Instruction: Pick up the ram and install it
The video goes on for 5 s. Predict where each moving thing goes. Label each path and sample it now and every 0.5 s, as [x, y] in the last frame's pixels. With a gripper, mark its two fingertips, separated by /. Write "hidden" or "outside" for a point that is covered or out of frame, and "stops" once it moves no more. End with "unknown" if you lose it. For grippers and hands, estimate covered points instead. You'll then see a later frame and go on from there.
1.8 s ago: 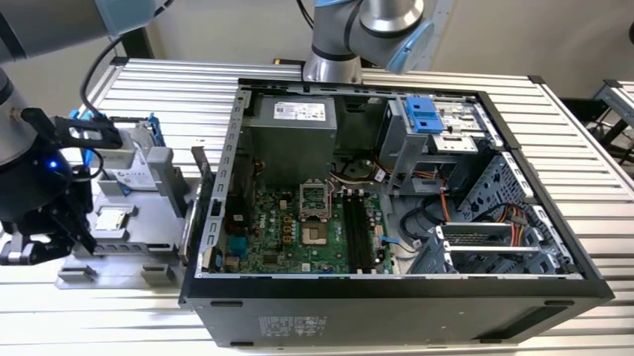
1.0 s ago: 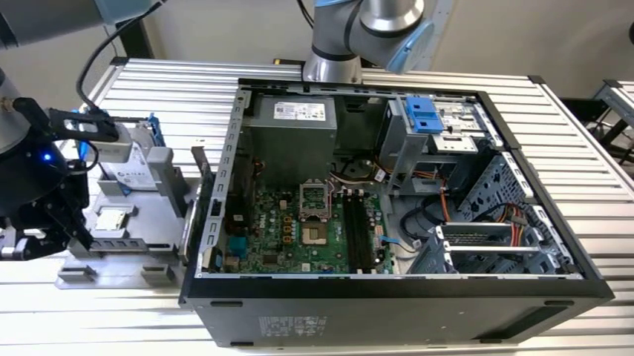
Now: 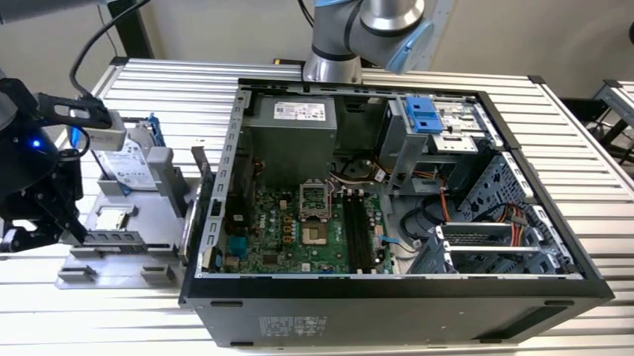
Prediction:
RAM stick: [92, 237] [89, 234] [86, 231] [83, 227] [80, 224] [75, 220] [71, 215] [66, 210] [61, 205] [57, 200] [53, 196]
gripper: [76, 236]/[76, 236] [73, 233]/[73, 233] [70, 230]/[70, 230] [66, 226]/[66, 226] [63, 223]/[63, 223] [59, 218]/[59, 218] [55, 214]/[55, 214] [50, 209]/[50, 209] [46, 205]/[46, 205] [42, 200]/[42, 200] [37, 195]/[37, 195]

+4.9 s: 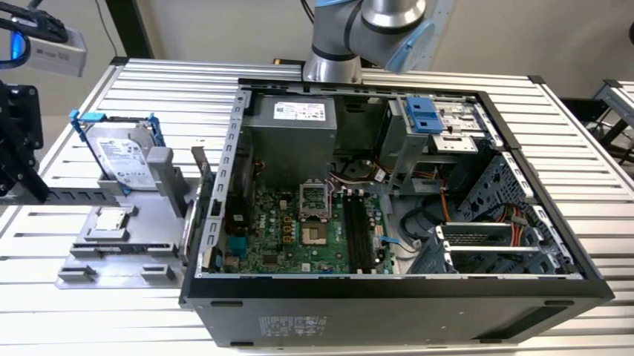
RAM stick: [54, 197] [49, 192] [45, 188] [40, 184] [38, 180] [45, 180] [56, 180] [75, 180] [95, 181] [113, 181] [129, 181]
gripper: [38, 196]/[38, 196] [33, 191]/[33, 191] [28, 185]/[28, 185] [24, 180]/[24, 180] [23, 180]/[23, 180] [28, 180]/[28, 180] [45, 180]/[45, 180] [66, 180]/[66, 180] [87, 181]/[87, 181] [105, 181]/[105, 181] [122, 181]/[122, 181]

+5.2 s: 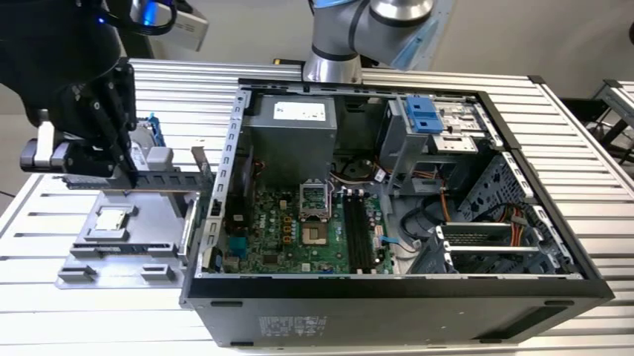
RAM stick: [136, 181] [140, 181] [145, 181] [146, 181] [157, 181] [177, 181] [199, 180] [222, 180] [246, 179] [265, 178] [285, 178]
gripper: [129, 181]/[129, 181] [137, 181]/[137, 181] [138, 181]/[138, 181] [140, 181]/[140, 181] [154, 181]/[154, 181] [175, 182]/[175, 182] [197, 181]/[197, 181] [219, 181]/[219, 181] [240, 180]/[240, 180] [261, 180]/[261, 180] [282, 180]/[282, 180]

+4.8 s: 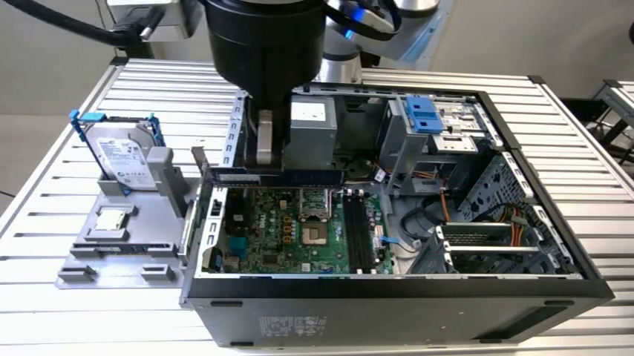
RAM stick: [276, 178] [298, 177] [318, 177] [335, 177] [342, 176] [349, 174] [357, 172] [364, 170] [372, 169] [386, 168] [397, 168]
gripper: [274, 180]/[274, 180] [294, 180]/[294, 180] [314, 179]/[314, 179] [329, 179]/[329, 179] [336, 178]/[336, 178] [340, 175]/[340, 175] [347, 174]/[347, 174] [354, 173]/[354, 173] [363, 173]/[363, 173] [376, 172]/[376, 172] [387, 171]/[387, 171]

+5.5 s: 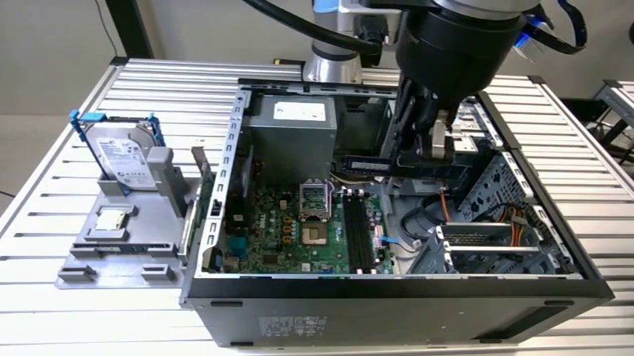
RAM stick: [406, 167] [407, 163] [408, 159] [409, 156] [408, 150] [405, 142] [403, 133] stops
gripper: [397, 171]/[397, 171] [403, 171]/[403, 171] [404, 171]/[404, 171] [402, 164]/[402, 164] [398, 150]/[398, 150] [394, 138]/[394, 138] [393, 134]/[393, 134] stops

